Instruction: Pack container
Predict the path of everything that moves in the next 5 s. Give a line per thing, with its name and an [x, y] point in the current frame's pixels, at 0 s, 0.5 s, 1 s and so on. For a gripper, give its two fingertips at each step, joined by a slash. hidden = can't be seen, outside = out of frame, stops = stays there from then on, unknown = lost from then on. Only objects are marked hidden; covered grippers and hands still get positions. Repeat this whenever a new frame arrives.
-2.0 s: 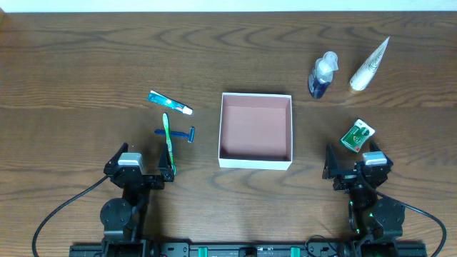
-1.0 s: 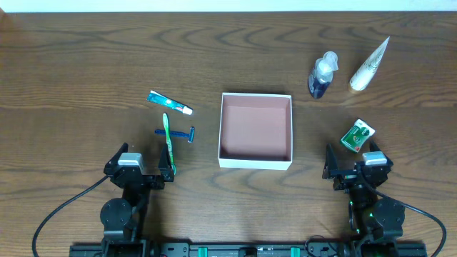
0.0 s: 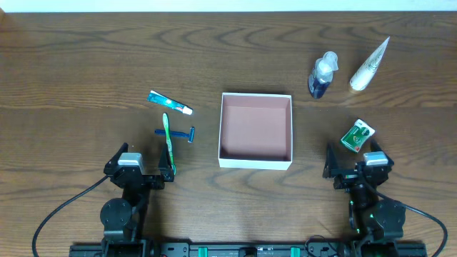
white cream tube: [368, 66] [368, 66] [368, 66] [368, 66] [368, 66] [368, 66] [368, 66] [368, 66] [383, 69] [398, 71] [342, 72]
robot's right gripper: [331, 145]/[370, 141] [321, 148]/[360, 139] [329, 103]/[372, 87] [333, 77]/[374, 73] [388, 46]/[425, 63] [388, 38]/[421, 55] [383, 46]/[404, 56] [374, 54]/[385, 59] [381, 56]/[381, 56] [416, 52]/[416, 52] [362, 63]/[362, 63]

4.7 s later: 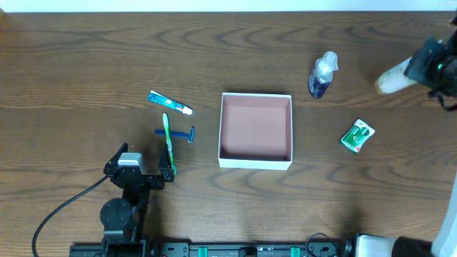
white cream tube: [404, 72] [300, 72] [245, 94] [237, 97] [232, 100] stops
robot's right gripper: [421, 62]/[421, 62] [312, 63]/[312, 63] [242, 88]/[242, 88] [242, 86]/[242, 86] [233, 90]/[233, 90] [233, 91]/[233, 91] [228, 90]/[239, 90] [244, 58]/[272, 59] [335, 45]/[367, 52] [321, 56]/[350, 58] [324, 60]/[344, 60]

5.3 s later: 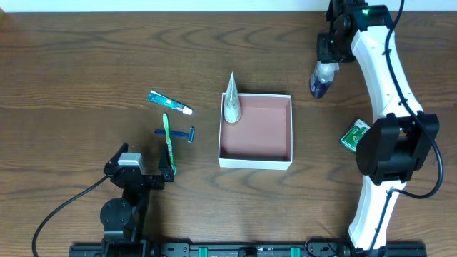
clear pump bottle with blue liquid: [324, 74] [323, 74] [324, 74] [325, 72] [323, 73] [299, 85] [275, 97] [255, 107] [254, 108] stops
robot's right gripper: [326, 57]/[338, 57] [325, 57]/[335, 56] [326, 57]/[335, 57] [331, 50]/[341, 50] [329, 46]/[340, 46] [297, 61]/[309, 60] [270, 75]/[282, 75] [257, 88]/[268, 88] [259, 90]/[269, 90] [257, 90]/[268, 90] [255, 90]/[266, 90]

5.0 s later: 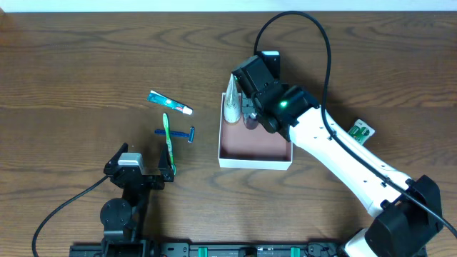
robot's right gripper: [255, 90]/[266, 90] [253, 94]/[263, 94] [252, 94]/[263, 94] [252, 94]/[262, 93] [250, 93]/[263, 93] [249, 91]/[262, 91] [250, 92]/[263, 91] [320, 89]/[336, 92] [352, 121]/[372, 132] [352, 129]/[374, 146] [349, 131]/[369, 148]

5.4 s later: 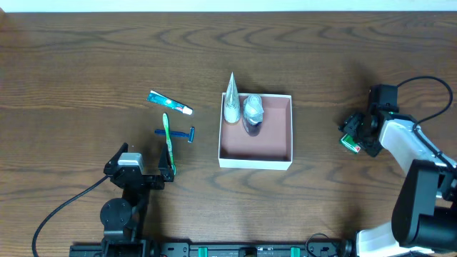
robot's right gripper: [348, 128]/[367, 144] [352, 133]/[361, 141] [352, 132]/[362, 139] [338, 100]/[350, 105] [273, 122]/[287, 121] [248, 133]/[261, 131] [235, 139]/[248, 137] [236, 139]/[248, 138] [229, 143]/[242, 142] [224, 141]/[237, 141] [224, 141]/[236, 141]

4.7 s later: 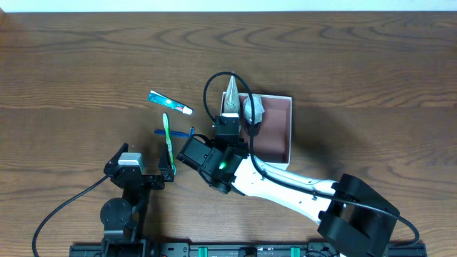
robot's right gripper: [224, 141]/[236, 141] [223, 141]/[237, 141] [223, 141]/[237, 141] [221, 141]/[239, 141] [221, 140]/[240, 141] [235, 140]/[264, 139] [245, 147]/[278, 145] [273, 140]/[304, 144] [283, 149]/[312, 155] [286, 151]/[315, 157] [290, 150]/[319, 156]

